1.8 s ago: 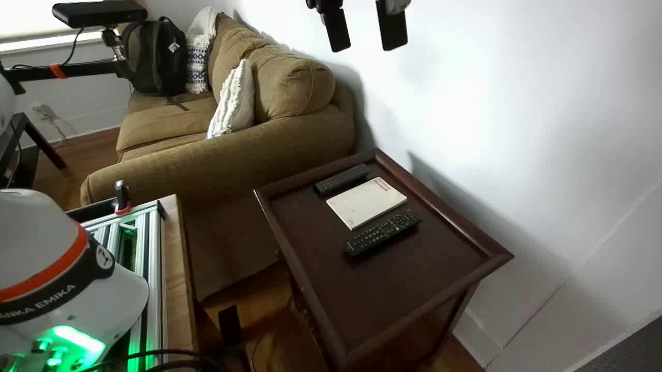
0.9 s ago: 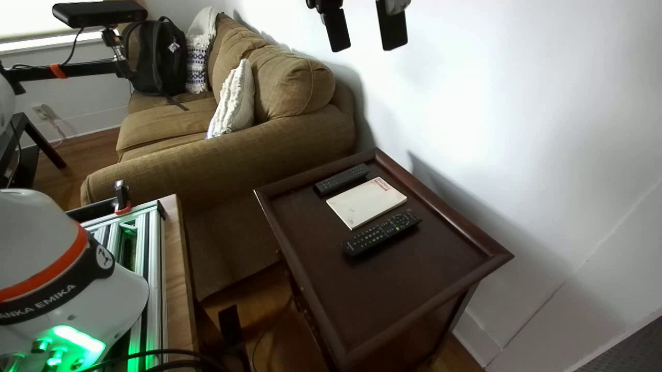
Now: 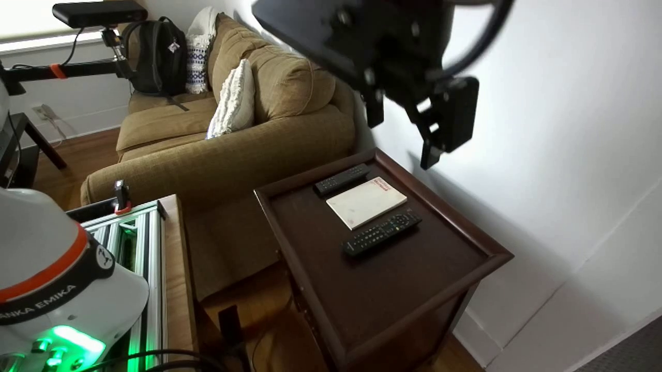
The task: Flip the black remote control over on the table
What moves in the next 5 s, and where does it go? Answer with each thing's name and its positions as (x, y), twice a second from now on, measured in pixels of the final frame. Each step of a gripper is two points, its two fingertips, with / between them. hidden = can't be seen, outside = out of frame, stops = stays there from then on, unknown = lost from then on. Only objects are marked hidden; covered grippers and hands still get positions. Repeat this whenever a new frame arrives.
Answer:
gripper: (428, 163)/(377, 127) (392, 181)/(356, 147) (393, 185)/(359, 152) (397, 193)/(365, 162) (393, 213)/(364, 182) (391, 236)/(367, 204) (394, 242)/(373, 212) (391, 244)/(379, 225) (392, 242)/(378, 220) (387, 235)/(380, 224) (392, 237)/(385, 226)

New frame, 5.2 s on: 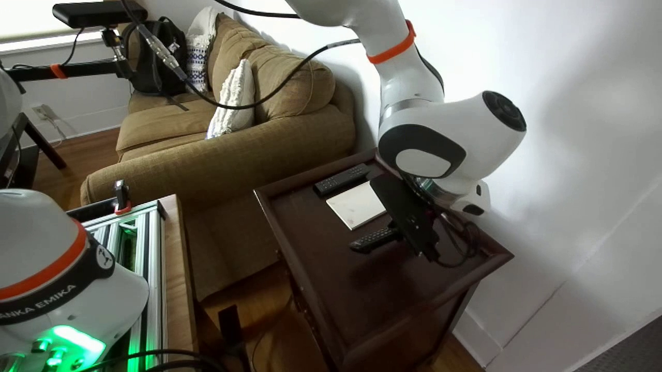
long black remote control: (391, 233) (405, 249) (413, 254) (415, 256) (412, 255) (408, 249) stops
gripper: (399, 240)/(391, 228) (415, 252)/(405, 243) (431, 253)/(419, 247) (427, 256)/(417, 251) (426, 256)/(416, 251) (421, 248)/(412, 245) (421, 242)/(408, 240) (430, 229)/(407, 227) (431, 227)/(408, 226) (439, 221)/(413, 213) (425, 235)/(397, 217)

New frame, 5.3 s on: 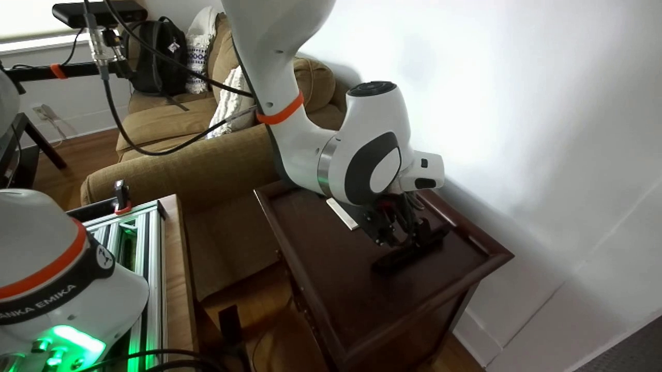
gripper: (418, 246)/(391, 223) (422, 244)/(394, 219) (425, 256)/(397, 227) (424, 257)/(397, 228) (422, 256)/(402, 234) (412, 242)/(404, 234) (419, 244)/(411, 236) (422, 247)/(413, 242) (424, 243)/(409, 235) (428, 239)/(402, 227) (421, 236)/(408, 230)

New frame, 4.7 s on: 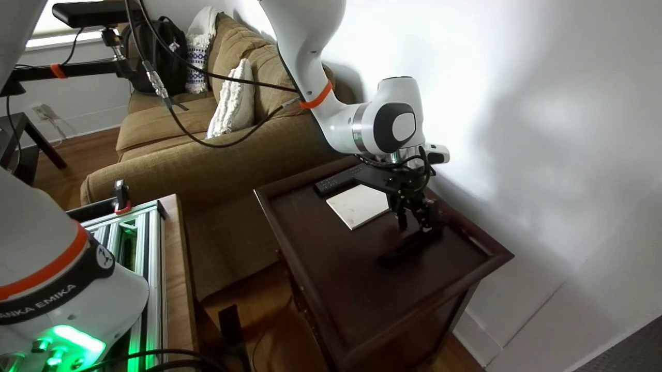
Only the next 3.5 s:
gripper: (425, 238)/(404, 228) (421, 230)/(412, 226) (418, 239)/(408, 238) (425, 244)/(415, 244) (436, 242)/(414, 243) (443, 226)/(417, 225) (439, 224)/(415, 212) (430, 233)/(409, 210)

